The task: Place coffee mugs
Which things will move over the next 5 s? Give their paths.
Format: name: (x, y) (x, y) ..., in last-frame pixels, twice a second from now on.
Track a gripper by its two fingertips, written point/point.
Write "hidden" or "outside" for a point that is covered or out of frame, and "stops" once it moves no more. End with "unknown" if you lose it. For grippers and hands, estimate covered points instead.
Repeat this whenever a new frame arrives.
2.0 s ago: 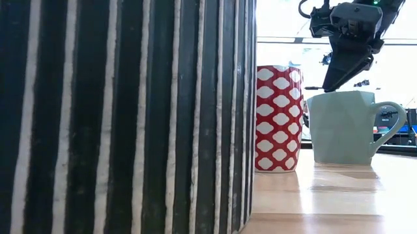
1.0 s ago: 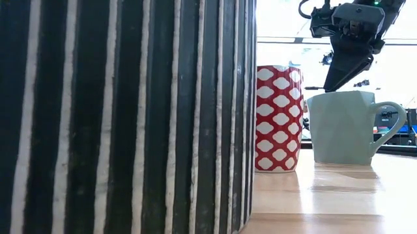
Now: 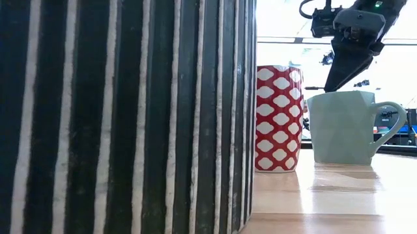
robot's left gripper: (141, 53)/(141, 53) (139, 69)/(139, 69) (135, 89)/(135, 89) (124, 100)/(124, 100) (126, 100)/(126, 100) (125, 99)/(125, 100) (130, 89)/(130, 89) (128, 32)/(128, 29) (27, 3)/outside (14, 37)/(8, 33) (15, 50)/(9, 47)
robot's right gripper: (326, 91)/(327, 93) (325, 91)/(326, 93) (326, 91)/(327, 93) (326, 91)/(327, 93) (324, 90)/(325, 92) (323, 89)/(324, 92) (324, 89)/(325, 92) (323, 88)/(324, 91) (319, 89)/(319, 91) (334, 98)/(333, 100) (338, 118)/(337, 118)

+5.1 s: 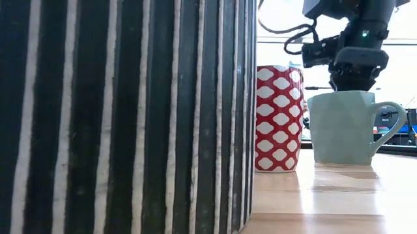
pale green faceted mug: (348, 127) (324, 104) (251, 3) hidden hidden hidden hidden hidden hidden hidden hidden
robot's left gripper: (16, 50)/(9, 47) (29, 48)/(24, 45) (38, 48)/(33, 46) (49, 48)/(45, 45) (50, 47)/(46, 45) (52, 44)/(48, 42) (53, 44)/(50, 41) (53, 44)/(50, 41) (55, 42)/(51, 39) (55, 42)/(51, 39) (58, 42)/(55, 39)
robot's right gripper: (335, 123)/(335, 123) (314, 110)/(314, 110) (252, 18)/(252, 18) (194, 36)/(194, 36) (181, 78)/(181, 78) (181, 97)/(181, 97) (182, 106)/(182, 106) (183, 109)/(183, 109) (181, 108)/(183, 108) (176, 104)/(180, 105) (179, 88)/(182, 89)

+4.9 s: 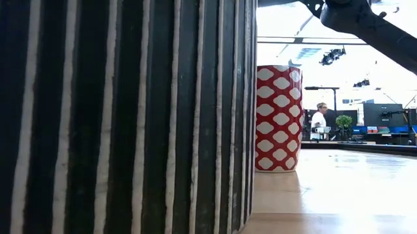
robot's left gripper: (58, 42)/(55, 39) (64, 41)/(61, 39) (66, 41)/(63, 39) (66, 41)/(63, 38) (66, 41)/(63, 38) (69, 40)/(66, 38) stops
robot's right gripper: (175, 90)/(179, 91) (183, 87)/(186, 88) (176, 81)/(179, 83) (175, 88)/(178, 91) (169, 94)/(173, 96) (171, 95)/(174, 97) (170, 92)/(173, 94) (194, 89)/(197, 89) (199, 97)/(201, 97) (192, 102)/(194, 103) (184, 107)/(186, 107)

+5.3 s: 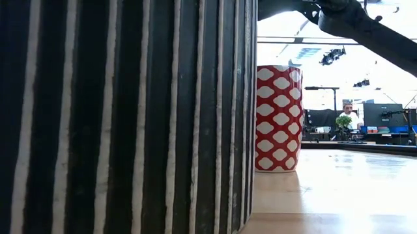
robot's right gripper: (184, 106)/(186, 107) (184, 105)/(187, 105) (203, 83)/(205, 83) (217, 74)/(218, 75) (231, 86)/(232, 87) (229, 102)/(229, 102) (228, 104)/(228, 104) (228, 106)/(228, 106) (227, 107)/(227, 107) stops

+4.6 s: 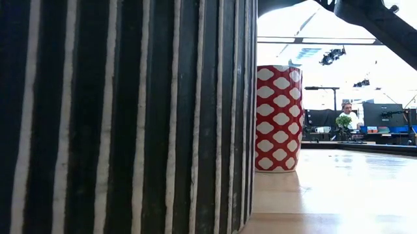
red mug with white handle: hidden hidden hidden hidden hidden hidden hidden hidden hidden (416, 116) (384, 86)
robot's left gripper: (76, 36)/(73, 34) (76, 36)/(73, 34) (76, 36)/(73, 34) (76, 36)/(73, 34) (75, 36)/(72, 34) (78, 37)/(76, 34) (88, 42)/(86, 40) stops
robot's right gripper: (226, 107)/(226, 107) (223, 107)/(223, 107) (233, 67)/(233, 67) (261, 13)/(261, 14) (306, 37)/(306, 37) outside outside outside outside outside (406, 102)/(406, 102)

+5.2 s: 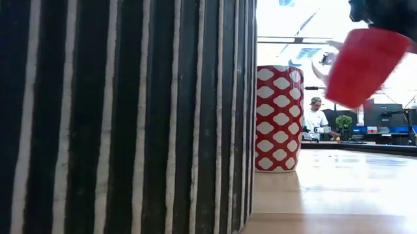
red mug with white handle: (362, 67) (275, 1) hidden hidden hidden hidden hidden hidden hidden hidden hidden
robot's right gripper: (361, 76)/(361, 76) (276, 11)/(276, 11) (227, 37)/(227, 37) (229, 71)/(229, 71) (238, 95)/(238, 95) (240, 101)/(240, 101) (242, 102)/(242, 102) (244, 105)/(244, 105) stops

